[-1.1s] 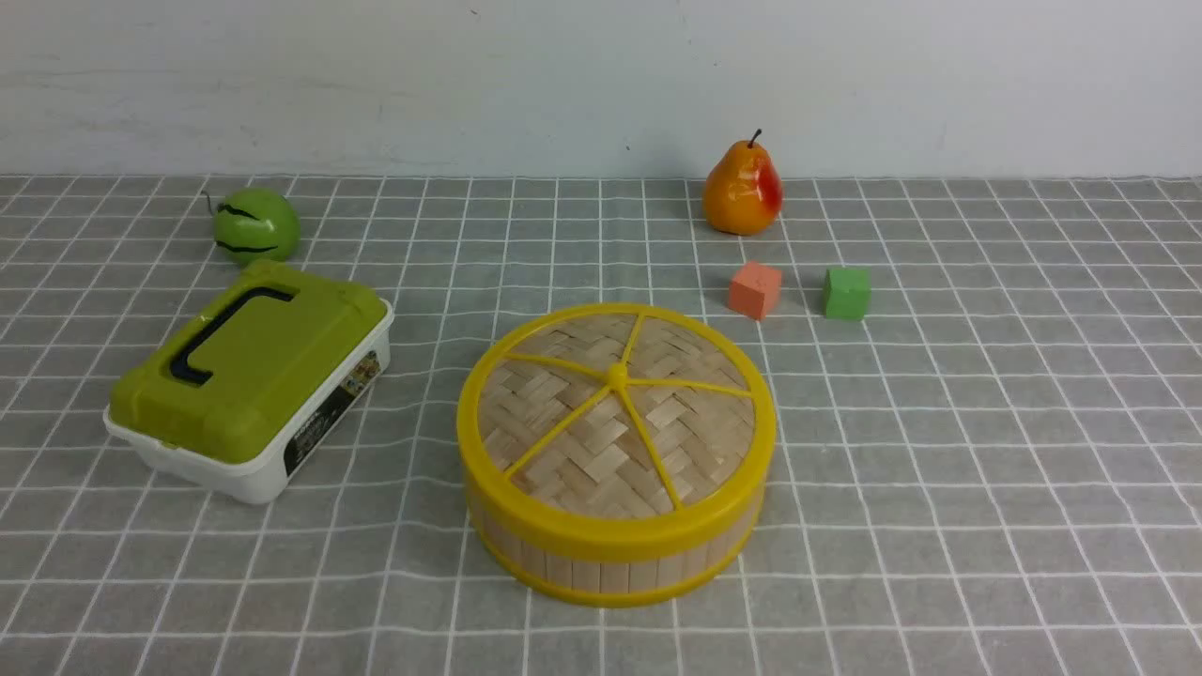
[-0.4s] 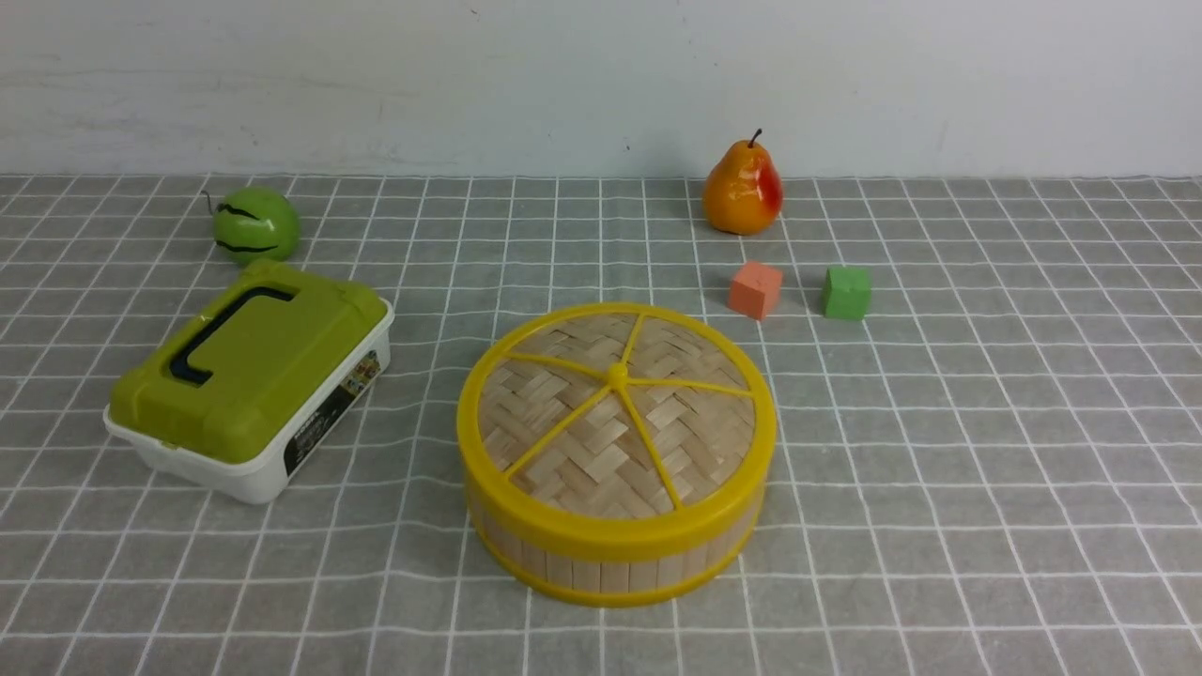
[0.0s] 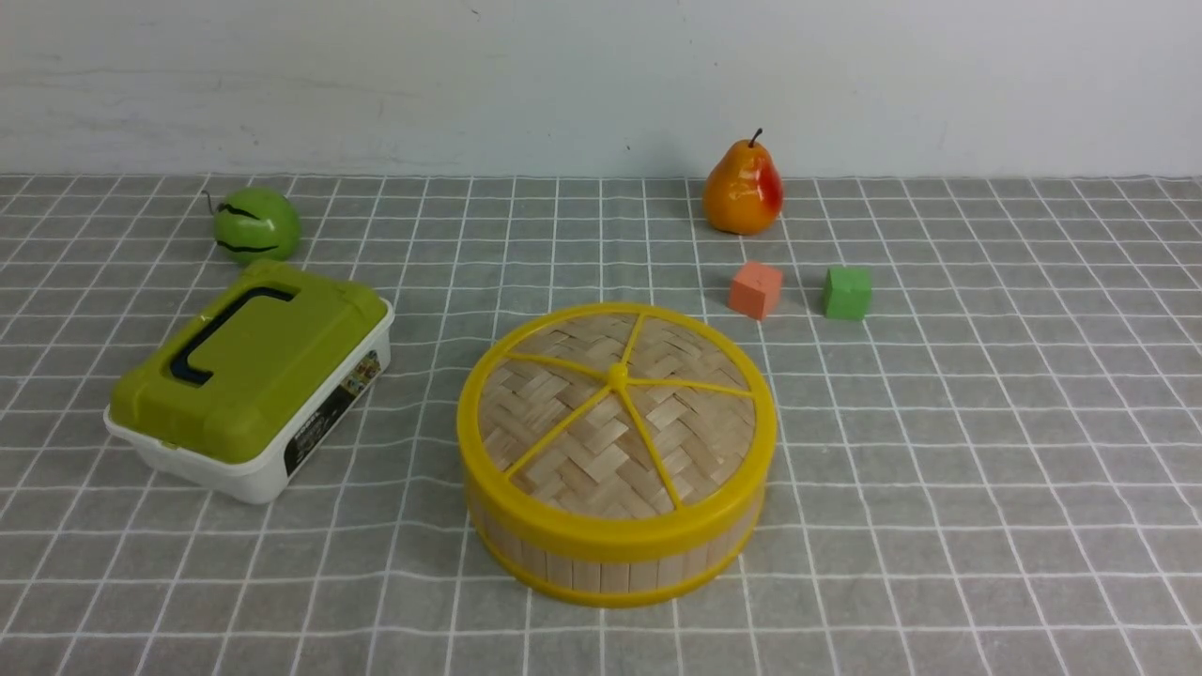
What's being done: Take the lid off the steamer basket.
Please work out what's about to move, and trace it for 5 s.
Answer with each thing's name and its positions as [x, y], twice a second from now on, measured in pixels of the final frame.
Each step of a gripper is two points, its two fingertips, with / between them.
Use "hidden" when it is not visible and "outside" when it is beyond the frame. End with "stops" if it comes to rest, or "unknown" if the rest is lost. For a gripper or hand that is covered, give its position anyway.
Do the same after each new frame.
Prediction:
woven steamer lid with yellow rim: [616, 421] [616, 421] [616, 421] [616, 421] [616, 421] [616, 421] [616, 421] [616, 421] [619, 405] [642, 285] [972, 309]
robot's right gripper: outside outside outside outside outside outside [972, 288]/[975, 285] [636, 345]/[674, 316] [578, 395]/[623, 366] [604, 306]/[615, 298] [1043, 144]/[1059, 138]

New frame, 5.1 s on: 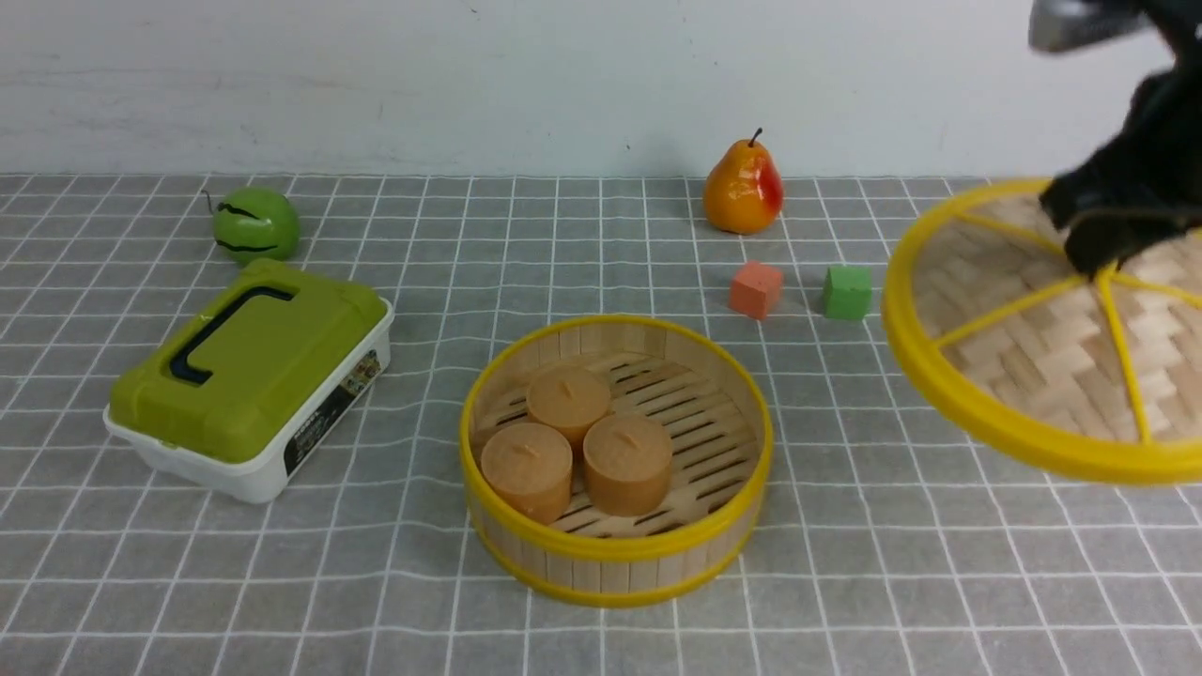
woven steamer lid with yellow rim: [1089, 329] [990, 475] [985, 479] [981, 484] stops
robot's right gripper: [1075, 240]/[1091, 236] [980, 418]/[996, 414] [1020, 312]/[1095, 300] outside outside outside outside outside stops

